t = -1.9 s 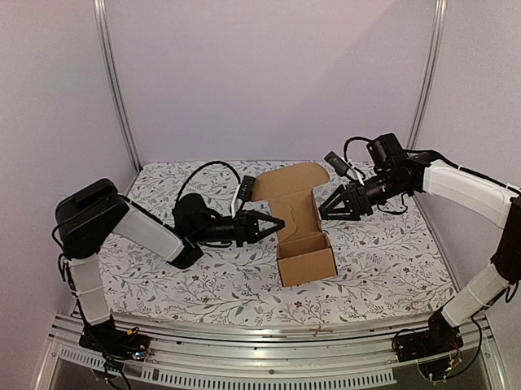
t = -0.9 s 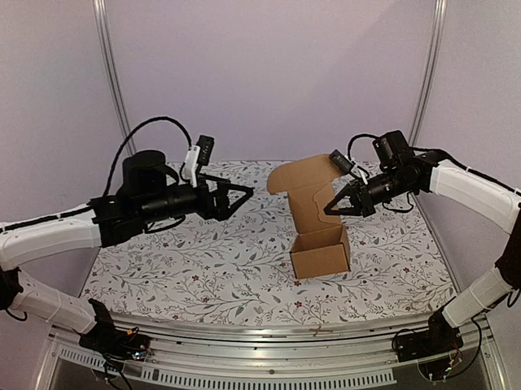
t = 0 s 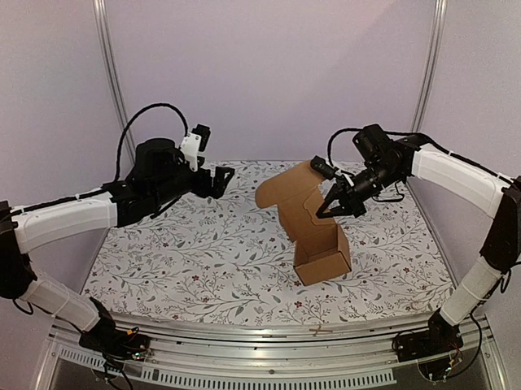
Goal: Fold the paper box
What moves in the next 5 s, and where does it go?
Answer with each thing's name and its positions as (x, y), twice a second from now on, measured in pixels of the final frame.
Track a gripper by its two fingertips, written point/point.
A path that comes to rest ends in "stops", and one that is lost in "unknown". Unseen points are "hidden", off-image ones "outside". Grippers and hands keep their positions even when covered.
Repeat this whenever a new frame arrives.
brown cardboard box: (310, 228) (301, 252) (300, 258) (295, 264) (291, 265) (289, 265) (290, 265) (290, 265) (290, 265) (288, 267) (284, 270)
robot's left gripper: (206, 161)/(235, 173) (243, 176)/(252, 197) (270, 217)/(272, 227) (273, 231)/(273, 232) (271, 230)/(271, 231) (271, 229)/(271, 230) (271, 228)/(271, 229) (271, 229)/(271, 229) (271, 228)/(271, 228) (270, 229)/(270, 230) (267, 232)/(267, 232)
robot's right gripper: (318, 215)/(318, 215) (307, 240)/(307, 239) (307, 247)/(306, 246) (319, 223)/(316, 212) (307, 197)/(309, 190) (303, 215)/(301, 206) (301, 227)/(297, 217) (309, 194)/(310, 188) (302, 217)/(300, 208) (299, 221)/(297, 213) (289, 226)/(287, 221)

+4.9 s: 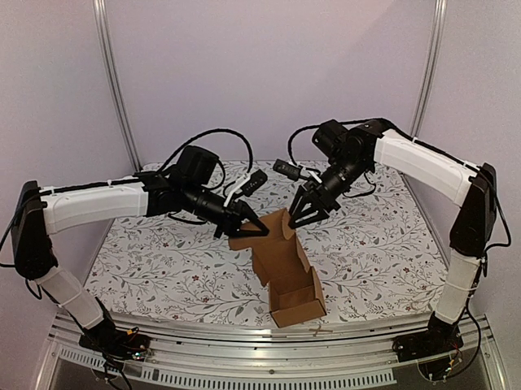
brown cardboard box: (284, 270) (287, 273) (294, 256) (300, 256) (305, 256) (307, 255) (307, 256) (307, 256) (308, 255) (306, 256) (303, 256)
robot's left gripper: (268, 232)/(268, 233) (269, 234)/(269, 234) (264, 212)/(271, 217) (248, 230)/(260, 226) (256, 234)/(265, 229) (272, 233)/(276, 231) (282, 231)/(284, 229) (288, 228)/(289, 228) (291, 221)/(291, 221) (289, 223)/(289, 222) (287, 223)/(287, 223)
robot's right gripper: (290, 226)/(288, 221) (278, 230)/(277, 230) (288, 218)/(288, 218) (304, 227)/(304, 227) (305, 219)/(305, 219) stops

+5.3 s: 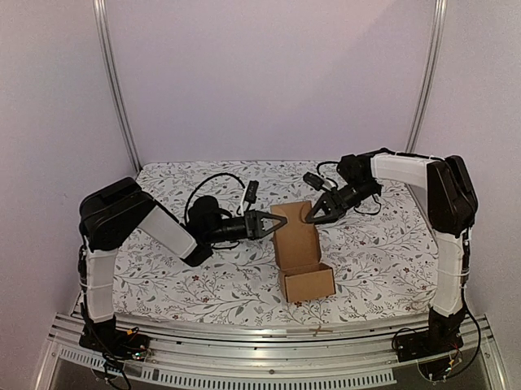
brown cardboard box: (301, 255) (295, 235) (299, 234) stops
robot's left gripper: (285, 220)/(285, 220) (287, 201)/(290, 206) (267, 195)/(282, 212) (236, 213)/(253, 220) (245, 237)/(264, 243) (254, 248)/(270, 254) (270, 240)/(282, 247) (269, 229)/(290, 241) (275, 227)/(296, 242) (284, 230)/(303, 246) (267, 244)/(286, 262)
robot's right gripper: (308, 219)/(309, 222) (342, 188)/(344, 178) (339, 210)/(343, 197) (334, 196)/(339, 179) (304, 210)/(302, 189) (306, 204)/(306, 202) (311, 207)/(311, 206) (313, 207)/(313, 206) (313, 207)/(313, 206) (313, 214)/(313, 213) (312, 215)/(312, 214)

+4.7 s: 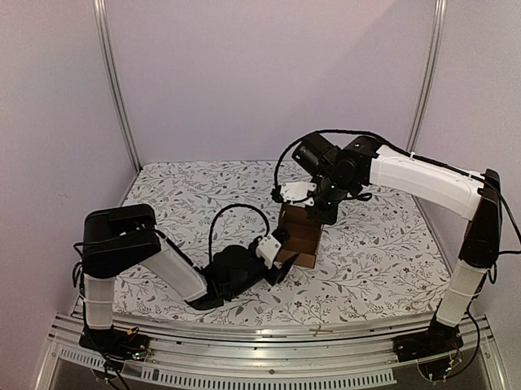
brown cardboard box: (300, 235) (300, 235) (303, 235) (308, 238) (313, 242) (317, 247) (316, 247) (315, 251) (315, 261) (314, 269) (312, 273)
robot's left gripper: (281, 237)/(299, 254) (265, 233)/(285, 250) (285, 223)/(303, 241) (286, 227)/(303, 245) (293, 233)/(309, 251) (296, 244)/(310, 263) (299, 244)/(314, 264) (299, 249)/(313, 269) (281, 274)/(294, 295) (263, 276)/(278, 296) (252, 255)/(274, 270)
robot's right gripper: (312, 215)/(312, 214) (312, 215)/(312, 215) (313, 214)/(313, 213) (313, 215)/(313, 213) (313, 218)/(313, 217) (320, 225)/(320, 225) (320, 225)/(320, 224) (317, 230)/(317, 229) (317, 261)/(318, 250) (316, 292)/(317, 259) (317, 303)/(316, 273)

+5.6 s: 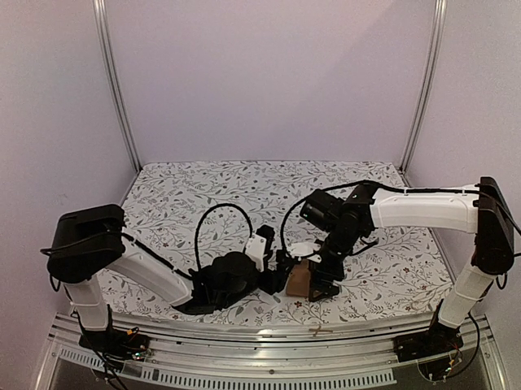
brown cardboard box: (309, 278) (313, 273) (317, 268) (318, 267) (318, 266) (317, 265) (316, 265) (316, 265) (315, 265) (312, 263) (312, 252)
robot's left gripper: (272, 252)/(293, 261) (277, 256)/(297, 262) (281, 253)/(301, 259) (283, 251)/(302, 257) (283, 250)/(303, 256) (286, 242)/(304, 254) (283, 223)/(304, 239) (249, 256)/(269, 267) (245, 258)/(265, 269) (247, 264)/(267, 278) (248, 266)/(267, 281)
robot's right gripper: (311, 301)/(311, 272) (312, 298)/(313, 268) (327, 249)/(338, 228) (334, 261)/(345, 251) (337, 267)/(348, 257) (336, 265)/(348, 254) (340, 235)/(351, 222) (322, 243)/(329, 231) (322, 245)/(326, 240) (322, 241)/(324, 239) (325, 235)/(327, 234)

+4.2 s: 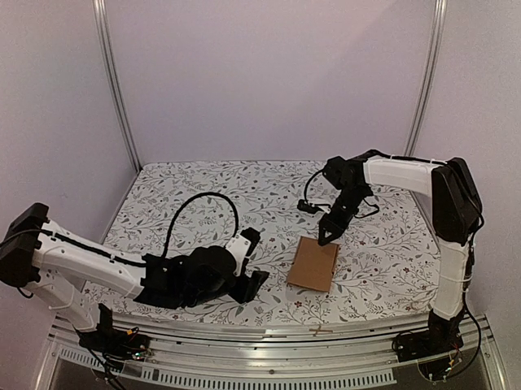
brown cardboard box: (313, 265) (310, 261) (314, 244) (328, 228) (328, 227) (328, 227) (315, 234) (291, 251) (273, 267) stops
robot's left gripper: (248, 262)/(268, 275) (248, 264)/(268, 279) (252, 266)/(271, 280) (260, 274)/(279, 288) (284, 198)/(306, 211) (293, 209)/(306, 221) (248, 240)/(262, 252) (224, 241)/(239, 253) (241, 232)/(256, 248) (254, 227)/(265, 239) (266, 241)/(267, 242)
robot's right gripper: (322, 243)/(324, 241) (322, 241)/(324, 239) (328, 231)/(330, 231) (335, 238)/(337, 237) (348, 232)/(356, 231) (358, 219)/(365, 216) (328, 241)/(334, 237) (299, 264)/(304, 257) (288, 271)/(292, 261) (327, 224)/(335, 199) (324, 267)/(320, 244)

